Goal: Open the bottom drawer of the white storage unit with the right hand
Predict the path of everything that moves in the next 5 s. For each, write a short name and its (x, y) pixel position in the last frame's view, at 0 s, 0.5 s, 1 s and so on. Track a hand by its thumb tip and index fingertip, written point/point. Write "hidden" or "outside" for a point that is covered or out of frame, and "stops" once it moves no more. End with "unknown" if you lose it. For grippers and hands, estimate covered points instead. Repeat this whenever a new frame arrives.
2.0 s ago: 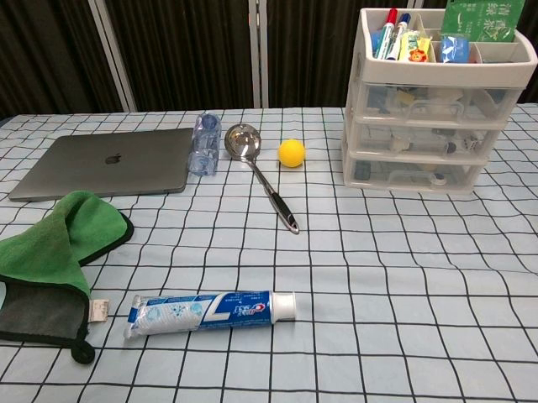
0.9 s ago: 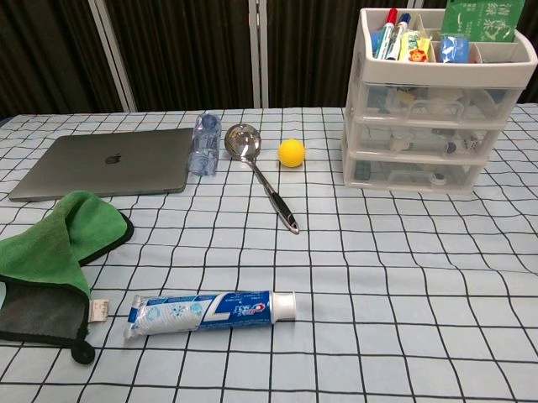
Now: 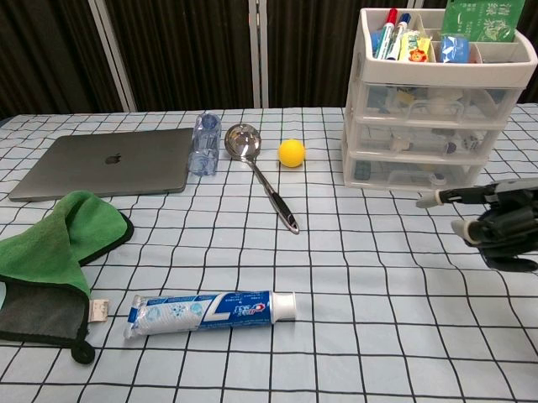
small dark green block: (362, 170) (362, 170) (362, 170) (362, 170) (362, 170) (362, 170) (362, 170) (362, 169) (360, 168) (355, 169) (349, 176)
yellow eraser: (427, 164) (427, 164) (427, 164) (427, 164) (427, 164) (427, 164) (427, 164) (426, 164) (425, 164) (422, 166) (418, 174)
right robot hand: (455, 225)/(419, 203) (418, 188)/(398, 181) (408, 181)/(391, 183) (400, 177)/(390, 182) (397, 178)/(389, 183) (399, 176)/(390, 182) (407, 179)/(393, 182) (411, 177)/(398, 183) (409, 174)/(395, 182) (404, 175)/(385, 184) (402, 184)/(378, 192)

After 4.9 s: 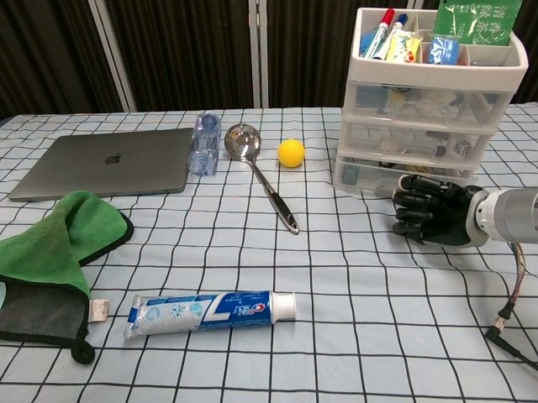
clear plastic drawer: (400, 166) (398, 178) (397, 181) (397, 181) (397, 181) (397, 185) (398, 205) (398, 212) stops
small dark green block: (351, 174) (343, 187) (342, 191) (342, 191) (342, 191) (342, 194) (339, 209) (337, 215) stops
black staple remover: (393, 160) (392, 170) (392, 172) (392, 172) (392, 172) (392, 175) (391, 188) (390, 193) stops
yellow eraser: (419, 171) (417, 185) (416, 187) (416, 187) (416, 187) (416, 190) (417, 205) (417, 211) (417, 212) hidden (417, 212)
small round white cap: hidden hidden (424, 211) (424, 211) (424, 211) (424, 215) (428, 234) (429, 240) hidden (430, 240) (430, 240)
right robot hand: (402, 181)/(379, 190) (402, 196)/(373, 203) (398, 217)/(363, 222) (399, 187)/(371, 167) (423, 202)/(396, 172) (435, 219)/(409, 192) (430, 229)/(409, 215) (424, 226)/(398, 209) (406, 232)/(375, 201) (385, 232)/(352, 197) (368, 227)/(335, 202)

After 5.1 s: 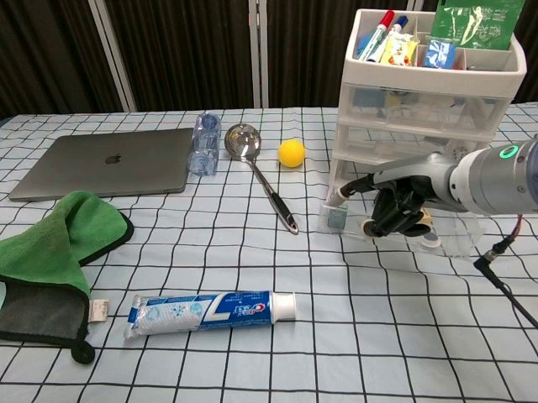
small dark green block: (337, 216) (337, 216) (338, 216) (345, 218) (365, 220) (384, 218) (386, 215) stops
right robot hand: (365, 226)/(331, 204) (361, 219)/(331, 201) (360, 222)/(332, 205) (367, 221)/(342, 208) (387, 220)/(362, 212) (406, 218)/(380, 210) (398, 212)/(369, 192) (390, 198)/(360, 161) (410, 187)/(369, 153) (420, 192)/(377, 163) (416, 204)/(376, 172)

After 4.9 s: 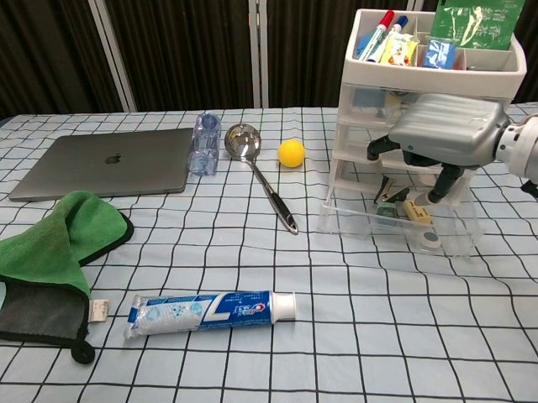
small dark green block: (387, 215) (387, 215) (387, 215) (387, 215) (387, 215) (396, 217) (400, 218) (401, 215) (403, 209) (406, 199) (420, 184)
right robot hand: (417, 201)/(376, 169) (411, 214)/(377, 187) (410, 218)/(373, 195) (409, 220)/(370, 199) (409, 222)/(372, 202) (411, 225)/(387, 207) (412, 225)/(393, 209) (413, 221)/(395, 204) (414, 214)/(397, 197) (417, 206)/(401, 187) (431, 191)/(416, 170)

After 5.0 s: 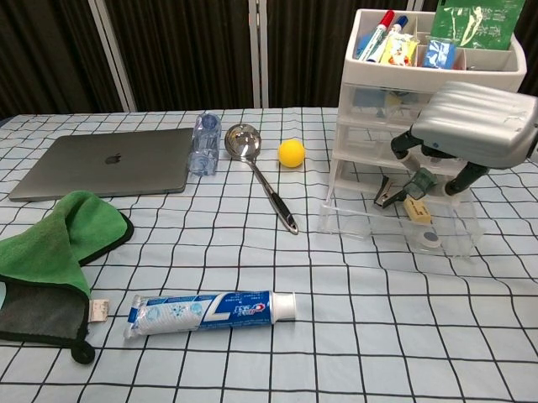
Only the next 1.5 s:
small dark green block: (420, 184) (476, 168) hidden hidden
right robot hand: (431, 191)/(416, 170) (487, 176)/(472, 154) outside outside

